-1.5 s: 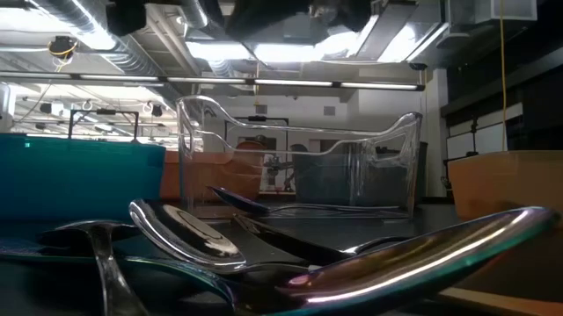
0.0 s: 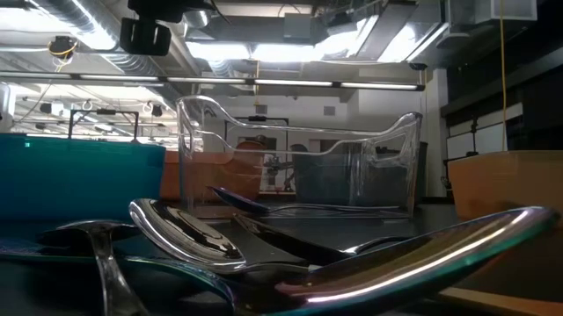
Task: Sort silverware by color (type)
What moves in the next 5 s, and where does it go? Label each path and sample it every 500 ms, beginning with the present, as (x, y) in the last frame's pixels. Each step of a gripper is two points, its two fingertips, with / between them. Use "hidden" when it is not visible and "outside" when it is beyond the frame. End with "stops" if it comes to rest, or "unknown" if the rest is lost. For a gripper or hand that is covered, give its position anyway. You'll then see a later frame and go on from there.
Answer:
wooden utensil: hidden hidden (119, 26) (106, 67) (89, 125) (84, 149) hidden hidden hidden hidden hidden
left gripper: outside outside (128, 44)/(135, 39) (116, 79)/(123, 75) (99, 130)/(105, 127) (91, 150)/(98, 147) (102, 133)/(109, 130) (114, 112)/(121, 109) outside outside outside
right gripper: outside outside outside outside outside outside outside (324, 18)/(333, 20) (396, 35)/(404, 37) (426, 43)/(436, 44) (419, 39)/(429, 39)

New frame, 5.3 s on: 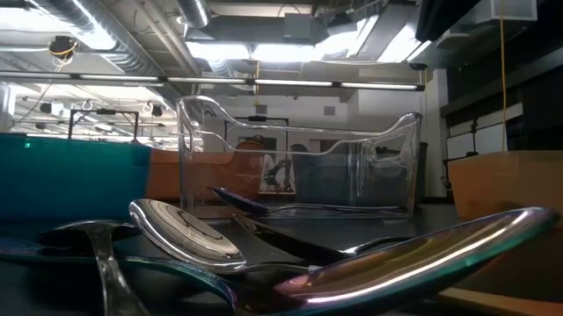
iridescent spoon: hidden hidden hidden hidden hidden hidden hidden hidden (224, 44) (292, 97) (286, 145)
left gripper: outside outside outside outside outside outside outside outside outside (312, 89)/(317, 84) (299, 139)/(304, 134)
right gripper: (419, 39)/(429, 39) (420, 39)/(430, 39) (420, 39)/(430, 39) (420, 39)/(430, 39) (420, 39)/(430, 39) (420, 39)/(430, 39) (435, 28)/(447, 28) (467, 15)/(480, 14) (488, 19)/(502, 17) (500, 19)/(516, 17) (499, 19)/(516, 17)

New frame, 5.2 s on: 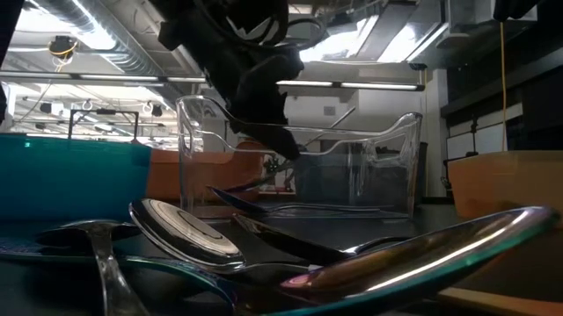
iridescent spoon: (284, 164) (286, 163) (291, 180) (287, 199) (281, 204) stops
left gripper: (294, 159)/(299, 154) (297, 158)/(302, 153) (296, 158)/(304, 152) (296, 159)/(306, 150) (298, 139)/(307, 133) outside outside outside outside outside outside
right gripper: (499, 19)/(515, 17) (499, 19)/(515, 17) (499, 19)/(515, 17) (499, 19)/(515, 17) (489, 14)/(519, 8) outside outside outside (373, 212)/(447, 226) (372, 227)/(425, 237) (370, 242)/(404, 248)

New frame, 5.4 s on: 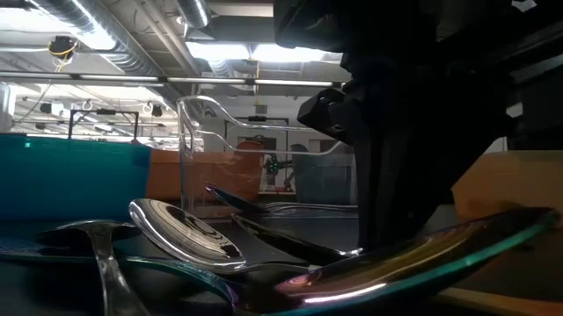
dark metal spoon: (347, 248) (354, 126) hidden hidden (532, 125) (528, 184) (526, 207) stops
right gripper: (369, 255)/(387, 256) (367, 140)/(380, 143) outside outside (541, 132)/(552, 133) (538, 180)/(551, 182) (537, 202)/(551, 204) (537, 204)/(551, 205) (532, 204)/(555, 205) stops

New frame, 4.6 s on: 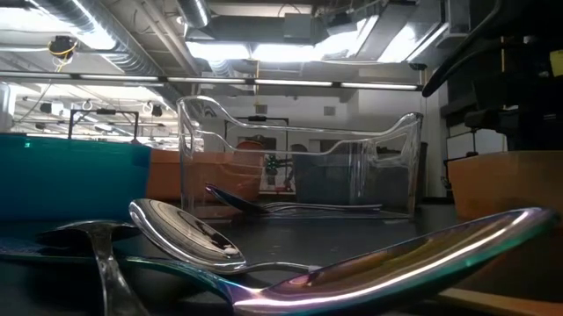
shiny silver spoon: (220, 248) (220, 248) (220, 248) (224, 246) (236, 243) (247, 240) (262, 237) stops
iridescent spoon: (312, 270) (312, 270) (312, 270) (307, 269) (292, 266) (278, 262) (262, 258) stops
silver spoon: (104, 259) (104, 259) (104, 259) (111, 262) (130, 271) (149, 280) (172, 279) (211, 251) (260, 198) (298, 141) (335, 85)
left gripper: outside outside outside (45, 267)/(151, 239) (70, 277)/(149, 253) (95, 287)/(148, 268) (110, 291)/(144, 276) (121, 270)/(157, 258) (181, 218)/(212, 207) (270, 155)/(289, 143) (356, 93)/(364, 81)
right gripper: (528, 202)/(558, 204) (528, 202)/(558, 204) (525, 195)/(556, 197) (521, 184)/(552, 186) outside outside outside outside outside outside outside

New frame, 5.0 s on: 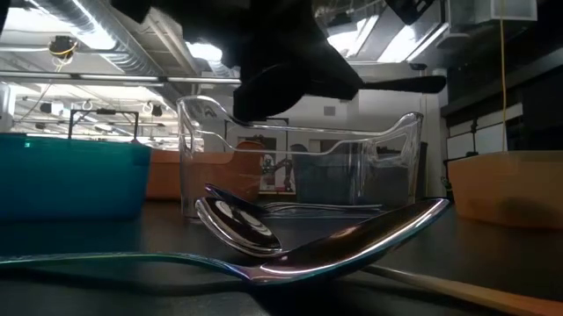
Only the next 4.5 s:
silver spoon: (333, 88) (355, 66) (362, 62) (361, 64) (361, 63) (362, 55) (362, 50) (379, 76) (410, 123) (428, 200)
left gripper: (354, 96)/(362, 83) (375, 73)/(382, 60) (379, 69)/(385, 56) (379, 72)/(385, 59) (380, 72)/(386, 61) (384, 65)/(389, 54) (385, 58)/(390, 49) (384, 61)/(390, 47) (382, 68)/(392, 44) (382, 69)/(394, 43)
right gripper: outside (393, 28)/(422, 12) (385, 39)/(417, 25) (383, 62)/(413, 55) (388, 75)/(410, 73) (393, 78)/(405, 78) (396, 79)/(405, 80) (402, 78)/(411, 80) (412, 78)/(421, 81) (421, 81)/(430, 83)

